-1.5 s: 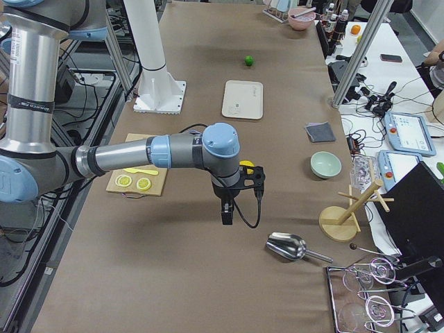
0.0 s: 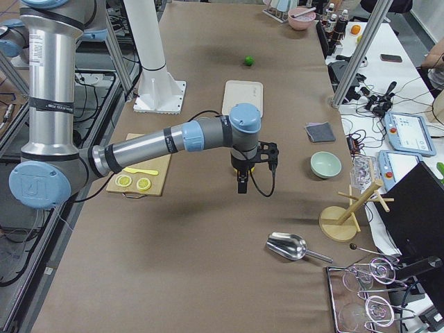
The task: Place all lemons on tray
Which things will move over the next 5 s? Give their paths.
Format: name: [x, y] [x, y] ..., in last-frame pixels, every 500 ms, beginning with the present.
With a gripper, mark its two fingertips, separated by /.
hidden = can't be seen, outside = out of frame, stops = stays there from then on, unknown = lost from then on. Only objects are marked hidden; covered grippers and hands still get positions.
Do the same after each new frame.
yellow lemon: [244, 168] [244, 168] [244, 168] [244, 168] [244, 168] [244, 168] [244, 168] [244, 168] [246, 160] [255, 137] [265, 114]
robot's left gripper: outside [256, 4]/[259, 11] [256, 20]/[259, 28] [252, 34]/[254, 42] [249, 44]/[251, 52] [250, 48]/[250, 56] [247, 51]/[247, 58] [246, 55]/[245, 62] [245, 58]/[244, 64] [248, 55]/[247, 56] [252, 43]/[252, 44]
robot's right gripper: [242, 171]/[242, 192] [255, 153]/[256, 172] [260, 146]/[264, 163] [257, 151]/[261, 167] [252, 157]/[257, 173] [248, 157]/[254, 173] [244, 159]/[249, 174] [241, 163]/[246, 177] [241, 160]/[245, 171] [252, 128]/[257, 138] [261, 105]/[268, 114]

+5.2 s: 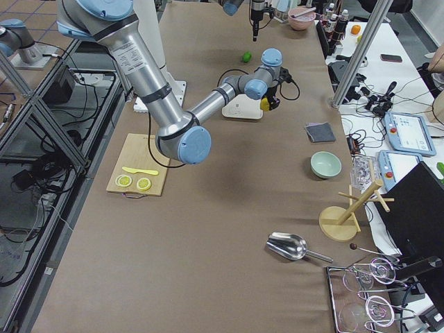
yellow lemon: [268, 104] [266, 101] [263, 100] [256, 103] [249, 105] [245, 107] stops
green lime: [246, 57] [249, 55] [251, 53] [251, 54] [250, 54] [250, 54] [249, 55] [249, 51] [255, 45] [260, 39] [259, 49]
robot's left gripper: [253, 41]/[253, 42] [251, 35]/[252, 41] [250, 38]/[252, 44] [250, 44]/[252, 51] [251, 47]/[254, 54] [250, 50]/[253, 56] [247, 54]/[248, 58] [244, 50]/[245, 53] [250, 37]/[251, 41] [257, 34]/[258, 38] [256, 50]/[258, 55]
robot's right gripper: [263, 102]/[271, 109] [264, 98]/[272, 106] [256, 96]/[263, 104] [246, 98]/[253, 106] [240, 101]/[247, 109] [239, 101]/[248, 111] [241, 99]/[252, 111] [249, 98]/[260, 110] [253, 103]/[264, 117] [258, 119]/[268, 134] [263, 147]/[270, 164]

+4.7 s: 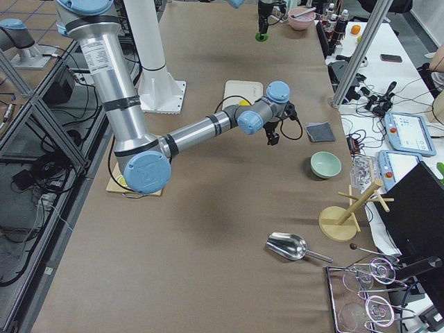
green lime: [262, 37] [257, 54] [253, 72] [250, 86] stops
robot's left gripper: [258, 37]/[260, 41] [255, 56]/[256, 62] [250, 76]/[250, 82] [247, 85]/[247, 91] [247, 83]/[247, 93] [259, 61]/[260, 70] [267, 30]/[269, 39] [263, 11]/[264, 19] [251, 4]/[251, 11] [243, 2]/[244, 8] outside/[242, 3]
robot's right gripper: [260, 128]/[269, 143] [264, 155]/[270, 173] [269, 174]/[271, 194] [264, 187]/[262, 209] [259, 195]/[258, 218] [258, 198]/[258, 221] [258, 198]/[257, 221] [255, 202]/[254, 225] stops

